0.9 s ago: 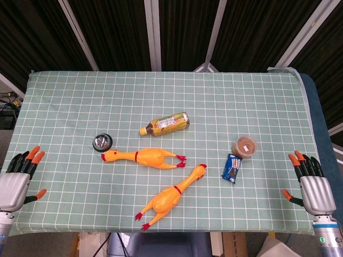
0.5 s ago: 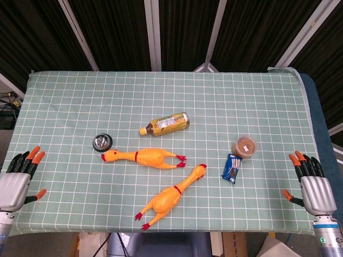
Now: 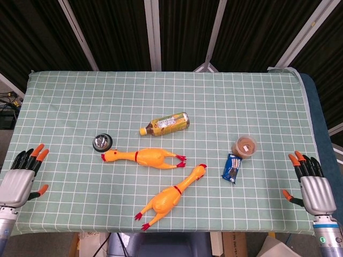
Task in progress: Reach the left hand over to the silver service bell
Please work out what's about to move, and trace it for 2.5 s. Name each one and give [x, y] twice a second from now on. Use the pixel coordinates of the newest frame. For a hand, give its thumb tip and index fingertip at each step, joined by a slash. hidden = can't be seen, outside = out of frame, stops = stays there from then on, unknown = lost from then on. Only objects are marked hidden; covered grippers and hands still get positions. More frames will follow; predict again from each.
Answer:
left robot hand: [47, 185]/[48, 150] [71, 160]/[79, 134] [87, 154]/[97, 131] [92, 157]/[102, 134] [94, 147]/[103, 124] [75, 158]/[78, 123]

